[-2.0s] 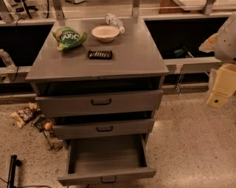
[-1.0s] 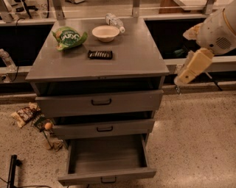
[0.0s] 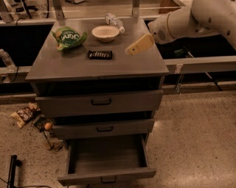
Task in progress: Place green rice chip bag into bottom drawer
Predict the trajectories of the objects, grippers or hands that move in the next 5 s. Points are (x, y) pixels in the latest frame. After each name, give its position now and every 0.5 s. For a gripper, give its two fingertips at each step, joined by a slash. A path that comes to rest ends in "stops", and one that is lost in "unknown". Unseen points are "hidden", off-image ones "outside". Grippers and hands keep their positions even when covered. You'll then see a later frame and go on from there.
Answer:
robot gripper with yellow fingers: (126, 53)/(144, 25) (115, 46)/(132, 22) (104, 40)/(120, 20) (86, 35)/(99, 19) (72, 36)/(84, 20) (62, 38)/(74, 21) (58, 42)/(67, 24) (57, 51)/(67, 30) (57, 50)/(63, 37) (59, 48)/(62, 42) (64, 45)/(66, 40)

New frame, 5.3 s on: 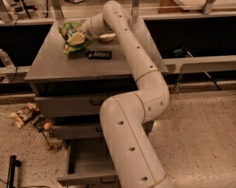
green rice chip bag: (74, 37) (84, 34) (91, 31) (96, 30) (104, 17) (103, 16) (102, 17) (103, 5) (100, 13) (87, 54) (77, 103)
robot gripper with yellow fingers: (67, 43)/(69, 38) (77, 38)/(78, 33) (84, 35)/(86, 30) (90, 32)/(92, 27) (97, 20)/(98, 15) (96, 19)/(98, 15) (94, 19)/(96, 15) outside (88, 4)/(89, 1) (75, 50)/(77, 47) (66, 103)/(68, 99)

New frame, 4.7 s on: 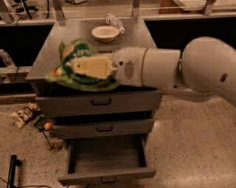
green rice chip bag: (83, 68) (80, 108) (87, 121) (88, 144) (94, 157) (98, 156) (98, 156) (101, 155) (102, 155) (103, 155) (105, 152)
robot gripper with yellow fingers: (71, 65)/(73, 62) (69, 108)/(70, 104) (76, 123)/(78, 119) (79, 146)/(81, 142) (87, 159)/(89, 155) (93, 159)/(95, 155) (94, 158)/(95, 154) (95, 157)/(96, 153) (97, 157)/(98, 153) (99, 157)/(100, 153) (100, 154)/(101, 150)

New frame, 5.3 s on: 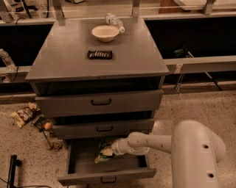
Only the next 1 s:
green rice chip bag: (105, 151) (107, 157) (107, 157)
robot gripper with yellow fingers: (101, 152)/(102, 148) (99, 156)/(104, 143) (98, 159)/(104, 145)

